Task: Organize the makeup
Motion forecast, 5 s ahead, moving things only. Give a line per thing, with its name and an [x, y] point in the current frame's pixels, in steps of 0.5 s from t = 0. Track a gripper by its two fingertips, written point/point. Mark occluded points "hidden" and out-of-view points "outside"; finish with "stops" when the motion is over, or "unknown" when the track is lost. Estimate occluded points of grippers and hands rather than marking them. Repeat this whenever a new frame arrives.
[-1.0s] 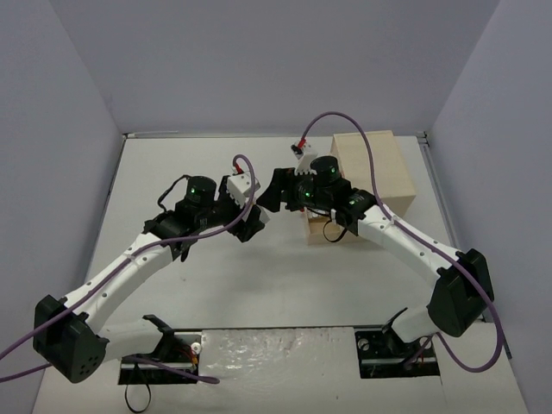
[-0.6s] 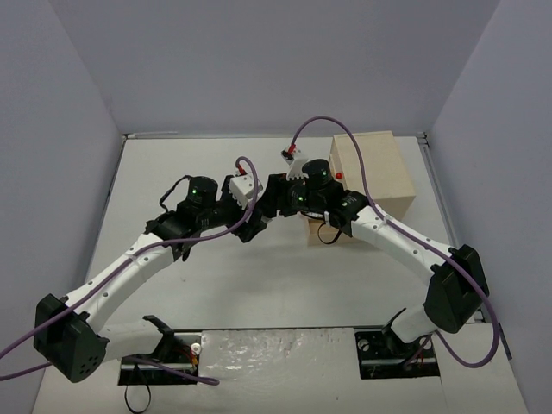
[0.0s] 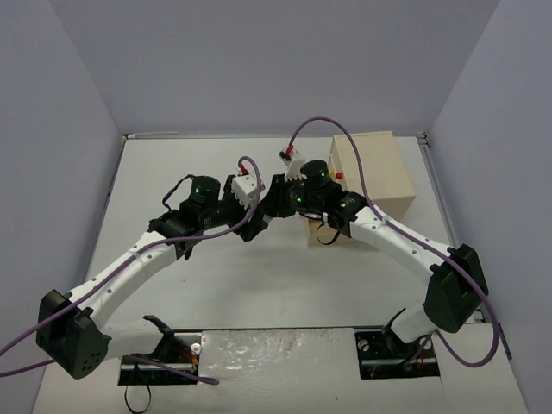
clear eyeshadow palette: [264, 212] [312, 207] hidden hidden hidden [317, 210] [317, 210] [317, 210] [325, 210] hidden hidden
wooden drawer with red knob: [320, 210] [320, 210] [320, 210] [320, 210] [320, 210] [320, 210] [320, 210] [320, 210] [328, 209] [341, 208] [347, 207]
robot's left gripper: [252, 205]/[266, 223] [226, 196]/[251, 213] [179, 199]/[209, 205] [180, 198]/[210, 205] [179, 199]/[210, 205] [188, 204]/[217, 211] [220, 206]/[247, 215] [258, 206]/[284, 210] [281, 203]/[305, 208] [302, 196]/[326, 199] [304, 195]/[328, 196]
robot's right gripper: [259, 208]/[260, 208] [298, 198]/[300, 198] [316, 187]/[318, 187] [318, 182]/[319, 181] [311, 185]/[321, 181] [316, 145]/[348, 142] [387, 149]/[413, 159] [374, 159]/[397, 168] [373, 158]/[396, 167] [373, 155]/[395, 164] [373, 153]/[395, 163]

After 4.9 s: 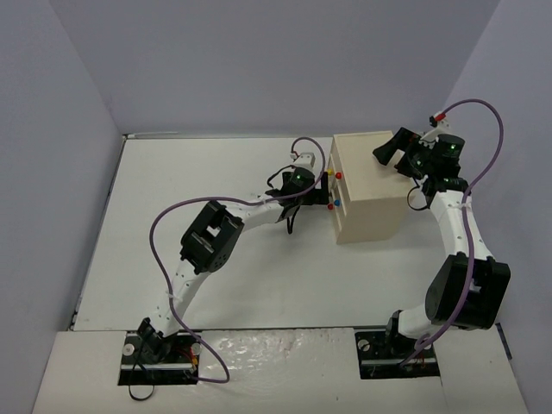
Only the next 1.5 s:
robot's left gripper: [305, 195]/[329, 196] [257, 168]/[284, 167] [146, 139]/[185, 134] [65, 187]/[114, 178]
robot's right gripper: [374, 153]/[395, 163] [390, 136]/[417, 145] [438, 130]/[479, 140] [432, 160]/[477, 166]

